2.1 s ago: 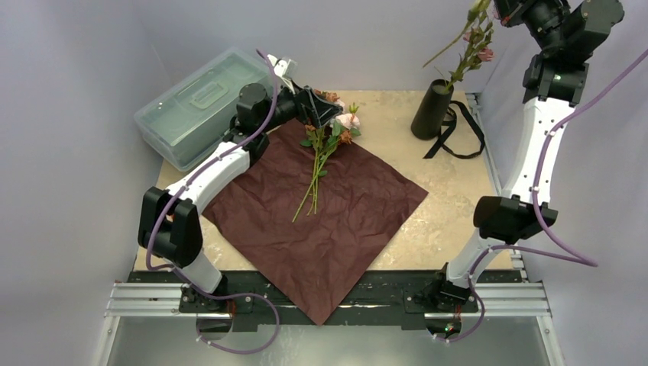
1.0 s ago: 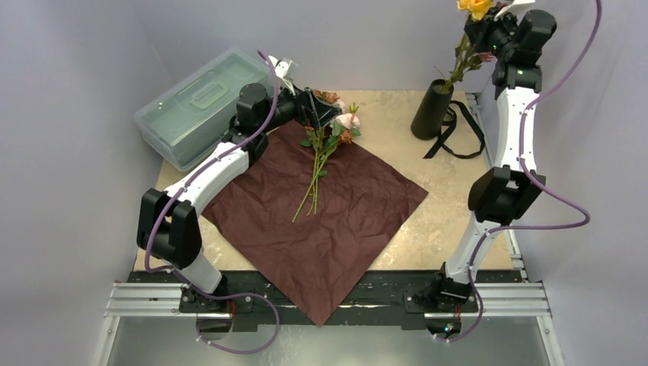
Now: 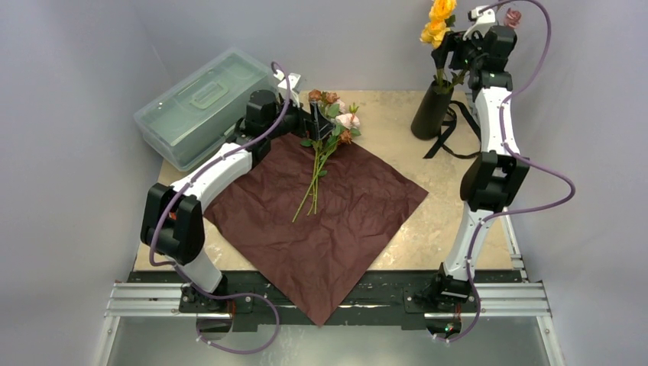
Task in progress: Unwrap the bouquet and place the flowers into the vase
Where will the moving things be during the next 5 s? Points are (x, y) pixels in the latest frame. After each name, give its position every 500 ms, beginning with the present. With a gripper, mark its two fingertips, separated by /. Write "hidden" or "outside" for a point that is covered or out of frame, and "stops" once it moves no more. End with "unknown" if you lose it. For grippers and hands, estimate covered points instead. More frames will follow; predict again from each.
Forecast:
pale pink rose stem with bud: (331, 148) (331, 148) (331, 148) (331, 148) (333, 148) (339, 150) (340, 123) (352, 93) (359, 88) (371, 98) (376, 77)
rust orange rose stem: (320, 138) (320, 138) (320, 138) (320, 138) (320, 138) (320, 138) (326, 133) (334, 121) (328, 126) (327, 152) (326, 158)
robot's left gripper: (314, 117)/(334, 125) (305, 127)/(321, 130) (308, 153)/(313, 155) (309, 174)/(314, 177) (310, 184)/(313, 186) (310, 184)/(311, 184) (319, 157)/(320, 157) (332, 138)/(333, 138) (337, 151)/(338, 151) (344, 168)/(344, 168) (343, 135)/(343, 135)
robot's right gripper: (433, 53)/(456, 49) (440, 30)/(470, 26) (431, 36)/(460, 29) (422, 52)/(448, 46) (422, 52)/(448, 46) (420, 53)/(446, 48) (403, 86)/(423, 85) (386, 96)/(398, 100) (366, 119)/(376, 121) (367, 126)/(379, 128) (370, 104)/(380, 103)

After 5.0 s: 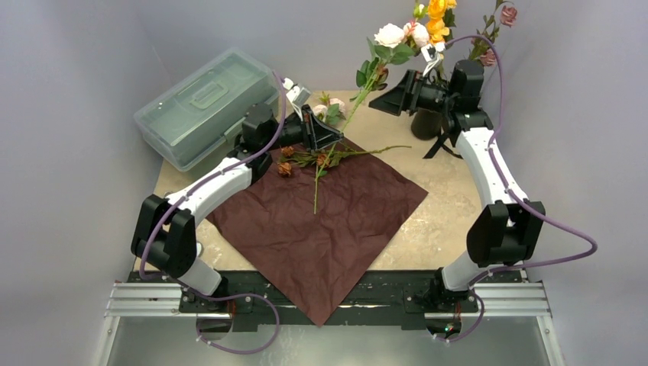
pale pink rose stem with bud: (376, 74) (382, 74) (386, 73) (476, 27) (515, 20) (514, 22) (495, 31) (481, 40) (476, 47) stops
robot's left gripper: (343, 135)/(343, 135) (347, 139)/(347, 140) (339, 131)/(350, 147) (331, 127)/(345, 140) (329, 130)/(344, 143) (328, 130)/(344, 143) (328, 133)/(344, 145) (324, 137)/(342, 148) (321, 139)/(339, 151) (316, 139)/(336, 149) (303, 135)/(323, 141)
robot's right gripper: (370, 103)/(380, 101) (372, 84)/(372, 84) (378, 80)/(378, 80) (475, 20)/(475, 20) outside (525, 10)/(526, 10) (495, 28)/(496, 28) (470, 42)/(472, 42) (450, 61)/(467, 62) (461, 45)/(490, 46) (462, 58)/(493, 56)

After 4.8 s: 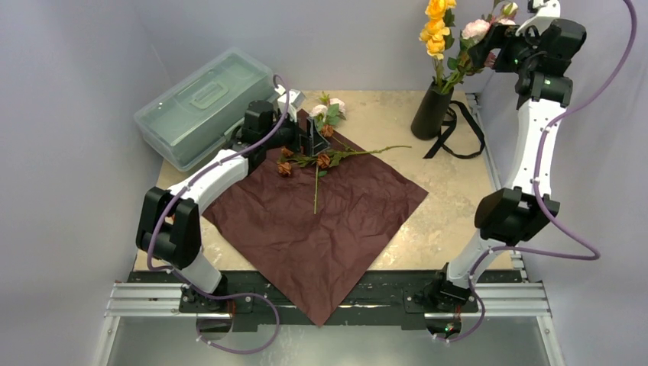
rust orange rose stem: (326, 158) (326, 158) (326, 158) (326, 158) (326, 157) (324, 153) (328, 132) (382, 90) (435, 47) (481, 11) (477, 20)
robot's left gripper: (309, 136)/(329, 144) (297, 134)/(315, 138) (267, 117)/(285, 124) (248, 108)/(269, 116) (248, 114)/(269, 121) (248, 116)/(269, 123) (248, 115)/(269, 122) (249, 107)/(270, 114) stops
robot's right gripper: (470, 50)/(501, 50) (412, 83)/(437, 67) (351, 132)/(362, 108) (336, 157)/(340, 135) (335, 164)/(336, 147) (335, 162)/(335, 158) (334, 135)/(334, 135) (361, 70)/(361, 70) outside outside outside

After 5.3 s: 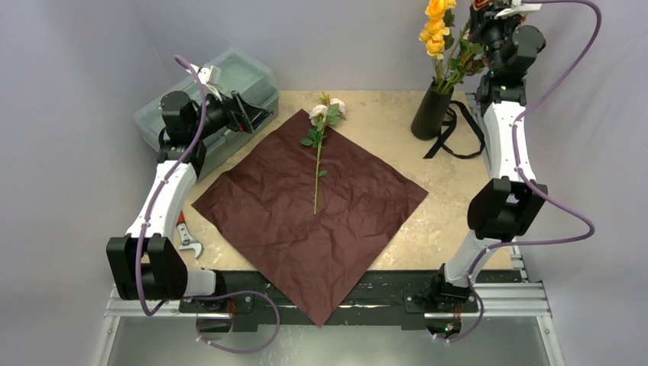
rust orange rose stem: (474, 26) (471, 38) (472, 45) stops
pink rose stem with two large blooms: (322, 140) (322, 140) (322, 140) (322, 140) (322, 140) (322, 140) (320, 139) (318, 138) (340, 114) (363, 89) (376, 77)
robot's left gripper: (252, 105)/(271, 111) (253, 106)/(273, 111) (260, 109)/(279, 114) (275, 122)/(294, 125) (298, 136)/(311, 138) (311, 146)/(324, 148) (312, 153)/(320, 154) (315, 151)/(316, 151) (326, 108)/(327, 108) (349, 108)/(349, 108) (360, 122)/(360, 123)
robot's right gripper: (475, 5)/(475, 5) (459, 32)/(460, 32) (446, 51)/(457, 52) (440, 55)/(469, 58) (451, 65)/(482, 71) (446, 93)/(477, 98) (438, 96)/(468, 99) (425, 99)/(452, 100) (399, 98)/(419, 96) (374, 89)/(381, 87) (369, 88)/(370, 86)

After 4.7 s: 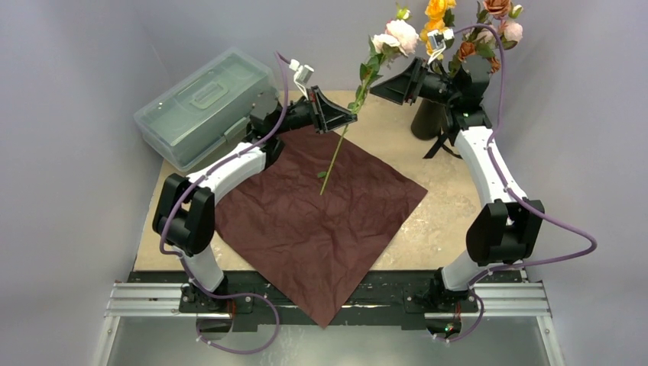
pink rose stem with two large blooms: (374, 77) (379, 78) (403, 62) (457, 18) (475, 12) (471, 20) (458, 30) (449, 41) (442, 48) stops
robot's left gripper: (356, 116)/(356, 116) (362, 126)/(362, 126) (334, 105)/(343, 118) (319, 98)/(334, 111) (317, 98)/(333, 112) (317, 102)/(333, 114) (317, 103)/(333, 115) (316, 106)/(332, 118) (312, 114)/(329, 125) (289, 129)/(308, 139) (239, 175)/(258, 187)
robot's right gripper: (371, 89)/(375, 87) (370, 87)/(370, 87) (395, 69)/(395, 69) outside outside (481, 8)/(482, 7) (459, 27)/(459, 27) (447, 53)/(448, 53) (435, 60)/(457, 56) (444, 48)/(478, 40) (409, 119)/(432, 94)

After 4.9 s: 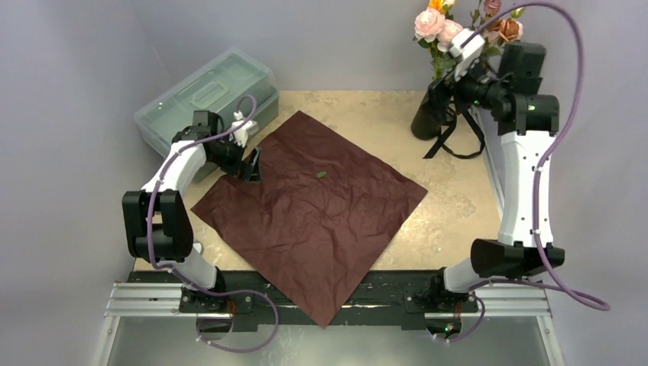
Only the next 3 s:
maroon wrapping sheet: (311, 212) (313, 211) (320, 206) (327, 196) (334, 187) (339, 186) (339, 186)
small green leaf: (322, 174) (325, 173) (334, 170) (341, 162) (347, 154) stops
robot's left gripper: (242, 168)/(261, 179) (229, 192)/(248, 208) (243, 191)/(259, 210) (253, 177)/(271, 194) (263, 167)/(281, 182) (265, 162)/(284, 176) (230, 121)/(255, 129)
robot's right gripper: (422, 105)/(448, 81) (370, 183)/(380, 163) (371, 191)/(380, 173) (388, 175)/(399, 159) (396, 170)/(409, 153) (399, 151)/(415, 132) (399, 118)/(425, 99)

